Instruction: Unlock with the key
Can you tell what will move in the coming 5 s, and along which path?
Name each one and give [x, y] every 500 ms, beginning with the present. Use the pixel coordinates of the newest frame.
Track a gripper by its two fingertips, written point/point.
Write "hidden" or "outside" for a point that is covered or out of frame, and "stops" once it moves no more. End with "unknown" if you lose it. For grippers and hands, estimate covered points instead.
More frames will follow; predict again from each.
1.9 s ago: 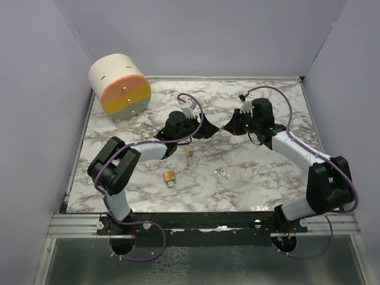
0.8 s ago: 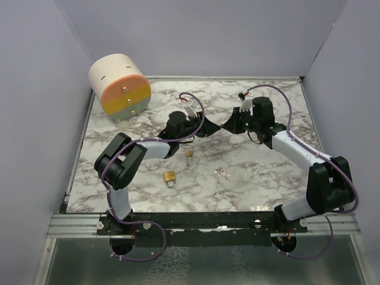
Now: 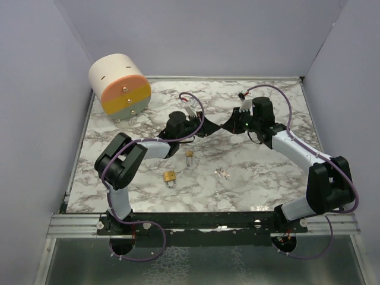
robot's right gripper: [222, 126]/[223, 126] [222, 126]/[223, 126] [220, 123]/[229, 122] [219, 124]/[227, 122] [219, 125]/[223, 125] [219, 125]/[223, 124] [220, 123]/[224, 123] [228, 121]/[232, 120] [227, 116]/[231, 116] [224, 119]/[226, 119] [222, 116]/[223, 116]

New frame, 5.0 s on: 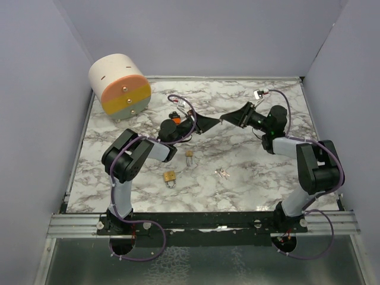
small silver key: [221, 121] [223, 122] [223, 121] [224, 121] [224, 121] [223, 121] [223, 121] [227, 123] [230, 131] stops
robot's left gripper: [219, 120]/[219, 120] [221, 121]/[221, 121] [221, 121]/[221, 121] [221, 121]/[222, 121] [222, 121]/[222, 121] [222, 120]/[222, 120] [214, 128]/[217, 124] [197, 120]/[206, 119] [192, 142]/[208, 143] [180, 153]/[197, 154] [183, 155]/[195, 155]
robot's right gripper: [222, 116]/[223, 116] [222, 114]/[223, 114] [222, 115]/[222, 115] [221, 115]/[222, 116] [221, 116]/[221, 116] [221, 116]/[221, 116] [221, 115]/[221, 116] [226, 117]/[226, 117] [229, 126]/[229, 126] stops

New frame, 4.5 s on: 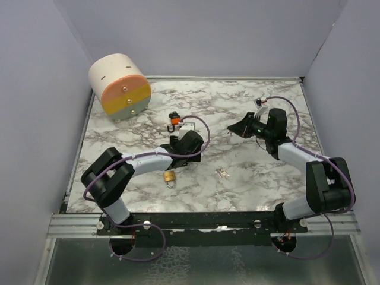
small silver key: [230, 132] [230, 133] [230, 133] [230, 134] [225, 131] [216, 134] [215, 133] [214, 134] [213, 135] [214, 134] [213, 132]
robot's left gripper: [180, 153]/[196, 155] [183, 155]/[195, 155] [186, 154]/[194, 154] [190, 152]/[196, 153] [201, 141]/[206, 144] [209, 138]/[213, 142] [211, 139]/[214, 144] [210, 139]/[214, 144] [210, 138]/[214, 142] [212, 136]/[216, 141] [213, 134]/[217, 138]
robot's right gripper: [228, 127]/[229, 127] [229, 128]/[229, 128] [229, 129]/[229, 129] [229, 129]/[229, 129] [224, 126]/[224, 126] [215, 128]/[216, 127] [214, 127]/[215, 127] [212, 129]/[213, 129] [212, 132]/[213, 132] [213, 131]/[214, 130] [213, 128]/[213, 128]

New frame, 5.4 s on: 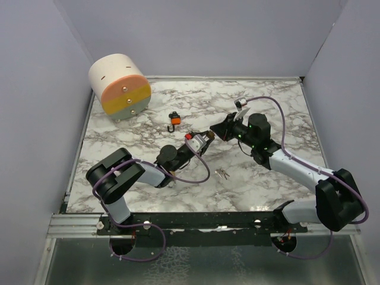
small silver key: [212, 131] [212, 128] [212, 126] [213, 127] [215, 126] stops
small long-shackle brass padlock: [210, 137] [209, 134] [209, 132] [210, 132] [211, 132] [211, 132] [212, 132] [212, 132] stops
robot's left gripper: [211, 132]/[215, 137] [210, 129]/[214, 134] [211, 127]/[215, 132] [212, 128]/[216, 133] [211, 129]/[215, 133] [211, 129]/[215, 134] [212, 128]/[216, 132] [212, 129]/[216, 133] [213, 128]/[217, 133] [215, 125]/[219, 129] [215, 127]/[219, 132]
robot's right gripper: [210, 127]/[211, 127] [209, 124]/[210, 124] [209, 122]/[211, 121] [207, 123]/[211, 122] [216, 114]/[220, 113] [214, 117]/[218, 115] [213, 119]/[216, 118] [213, 122]/[215, 121] stops

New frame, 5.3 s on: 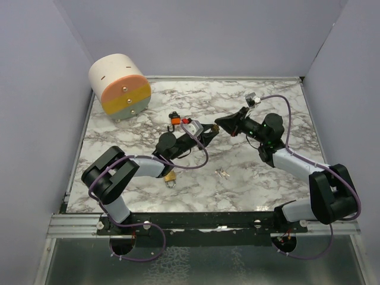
small silver key: [217, 124] [215, 124] [215, 124] [220, 119] [219, 119] [219, 123] [222, 124] [223, 124] [225, 122] [228, 121] [230, 120]
small long-shackle brass padlock: [214, 129] [213, 129] [213, 129] [216, 124] [215, 124] [216, 127] [219, 128] [219, 127] [221, 125] hidden hidden
robot's left gripper: [214, 125]/[218, 129] [213, 125]/[217, 130] [213, 125]/[217, 130] [216, 119]/[220, 124] [215, 120]/[218, 125] [215, 125]/[218, 130] [219, 125]/[222, 130] [219, 125]/[223, 130] [221, 123]/[225, 128] stops
robot's right gripper: [215, 121]/[215, 121] [213, 122]/[213, 121] [213, 122]/[214, 122] [216, 120]/[220, 119] [226, 113]/[232, 112] [225, 117]/[229, 115] [224, 121]/[226, 120] stops

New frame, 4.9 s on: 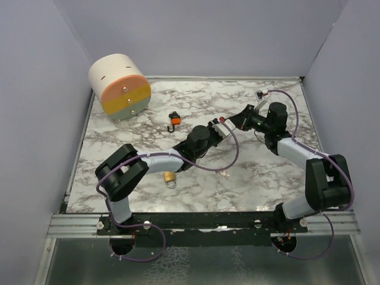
robot's left gripper: [222, 123]/[226, 128] [221, 125]/[225, 129] [222, 125]/[227, 129] [208, 118]/[213, 119] [214, 113]/[220, 113] [215, 116]/[220, 116] [216, 117]/[221, 116] [201, 107]/[207, 107] [191, 117]/[196, 117] [186, 118]/[191, 118] [183, 118]/[201, 118]
robot's right gripper: [225, 120]/[226, 120] [224, 122]/[224, 122] [229, 116]/[233, 118] [235, 120]/[240, 122] [220, 131]/[226, 133] [215, 133]/[221, 135] [214, 131]/[219, 133] [223, 130]/[230, 132] [227, 124]/[234, 125] stops

